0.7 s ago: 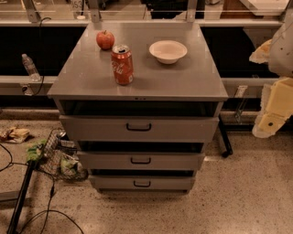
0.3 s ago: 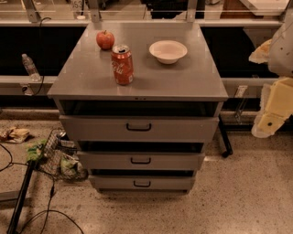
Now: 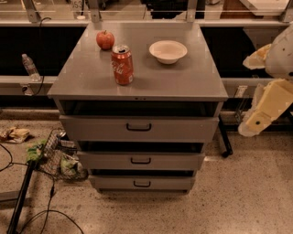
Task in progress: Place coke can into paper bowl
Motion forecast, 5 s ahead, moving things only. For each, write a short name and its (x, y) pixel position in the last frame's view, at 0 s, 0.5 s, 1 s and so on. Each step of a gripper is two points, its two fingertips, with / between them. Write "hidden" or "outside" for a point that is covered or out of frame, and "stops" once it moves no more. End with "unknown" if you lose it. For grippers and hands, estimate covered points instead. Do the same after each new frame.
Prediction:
red coke can: (122, 65) (122, 65) (122, 65) (122, 65) (122, 65) (122, 65) (122, 65) (122, 65) (122, 63) (126, 58) (139, 48)
robot gripper: (244, 132)/(244, 63) (191, 116)/(208, 69) (159, 99)/(186, 61) (142, 89)/(175, 53) (139, 90)/(172, 56) (128, 90)/(159, 59) (119, 86)/(147, 55) (109, 80)/(134, 51) (108, 72)/(124, 52) (114, 63)/(122, 50) (127, 53)/(135, 41)

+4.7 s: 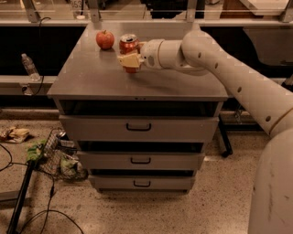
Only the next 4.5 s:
red coke can: (130, 53) (143, 46) (156, 38) (167, 33) (170, 36) (168, 40) (165, 43) (162, 44) stops
white paper bowl: (168, 52) (168, 52) (168, 52) (168, 52) (168, 52) (168, 52) (166, 52) (163, 53) stops
robot gripper: (119, 59)/(127, 46) (131, 51)/(140, 39) (144, 42)/(153, 32) (154, 37)/(163, 27) (158, 40)/(167, 30) (157, 46)/(166, 36) (154, 50)/(169, 36) (150, 52)/(175, 33) (156, 47)/(183, 29) (167, 36)/(191, 23)

